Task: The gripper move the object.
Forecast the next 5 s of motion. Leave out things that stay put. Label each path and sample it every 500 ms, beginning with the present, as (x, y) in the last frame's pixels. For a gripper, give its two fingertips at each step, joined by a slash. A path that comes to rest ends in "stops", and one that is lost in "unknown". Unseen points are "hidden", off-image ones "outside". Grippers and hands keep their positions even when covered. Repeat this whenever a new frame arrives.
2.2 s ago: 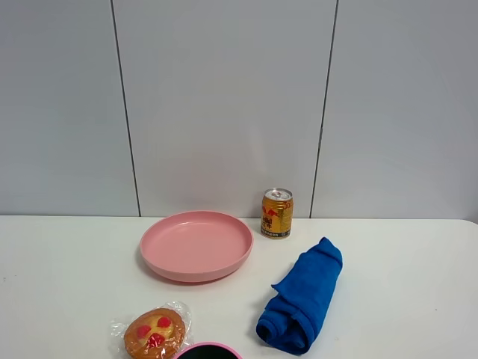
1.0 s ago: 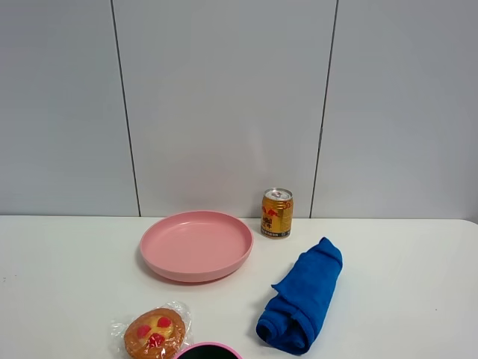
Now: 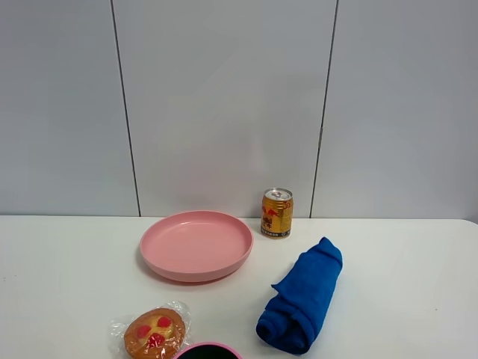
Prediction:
black robot gripper: outside outside (161, 113)/(235, 111) (160, 174)/(231, 153) (163, 223)/(231, 186) (159, 264)/(228, 222) (137, 302)/(215, 269) (126, 333)/(201, 295) (128, 356)/(201, 313) (122, 356)/(192, 314) (124, 358)/(186, 319)

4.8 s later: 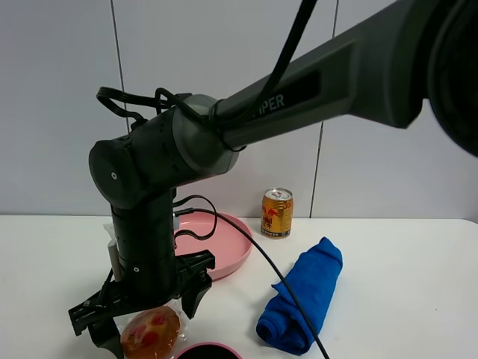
plastic-wrapped pastry with red toppings: (150, 334) (152, 334) (156, 334) (148, 248) (207, 168) (153, 134) (136, 160) (120, 189) (108, 212) (108, 214) (99, 224)
black robot gripper: (121, 358)/(189, 317) (127, 356)/(183, 321) (137, 355)/(177, 324) (123, 269)/(168, 239) (184, 188)/(227, 160) (127, 147)/(171, 136) (114, 170)/(151, 158) (104, 196)/(133, 182) (96, 217)/(118, 202) (98, 221)/(116, 203) (91, 233)/(105, 212)

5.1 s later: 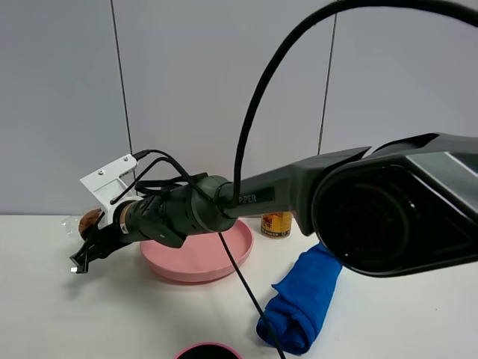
plastic-wrapped pastry with red toppings: (97, 226) (103, 227) (107, 227) (109, 229) (110, 232) stops
black robot gripper: (90, 236)/(102, 214) (94, 237)/(110, 215) (94, 239)/(117, 213) (132, 194)/(168, 168) (170, 148)/(219, 122) (208, 102)/(270, 77) (327, 139)/(394, 126) outside outside outside outside

